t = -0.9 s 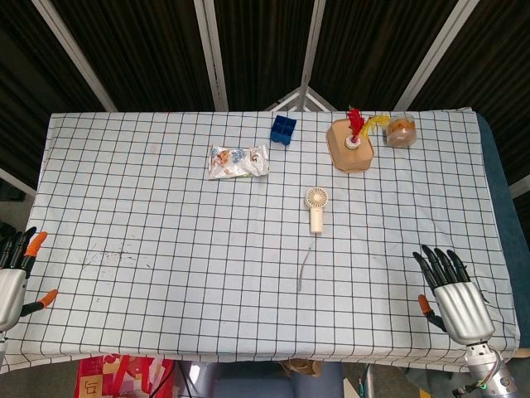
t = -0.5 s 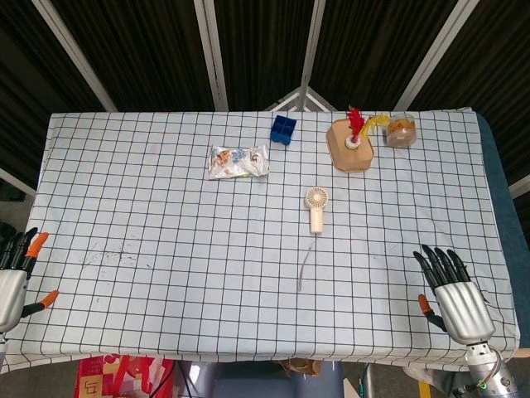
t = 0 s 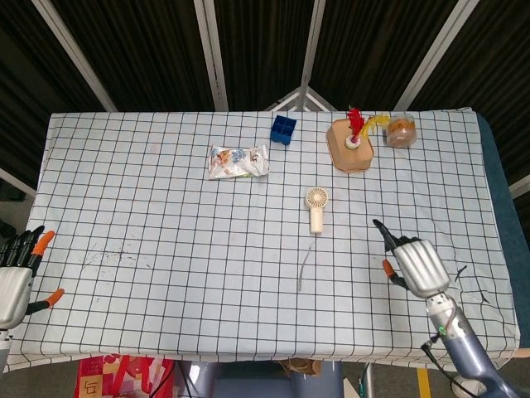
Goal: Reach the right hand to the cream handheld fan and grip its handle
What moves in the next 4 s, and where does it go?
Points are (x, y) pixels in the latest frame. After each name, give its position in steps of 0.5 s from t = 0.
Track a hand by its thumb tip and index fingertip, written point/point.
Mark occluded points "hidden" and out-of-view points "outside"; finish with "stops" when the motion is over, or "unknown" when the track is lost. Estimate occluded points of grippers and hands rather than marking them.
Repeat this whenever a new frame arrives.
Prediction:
right robot hand: (385, 260)/(373, 221) (333, 232)/(317, 203) (323, 235)/(310, 208) (326, 236)/(314, 209) (327, 236)/(315, 209) (328, 237)/(316, 210) (328, 238)/(316, 211) (327, 235)/(315, 208) (326, 231)/(315, 203)

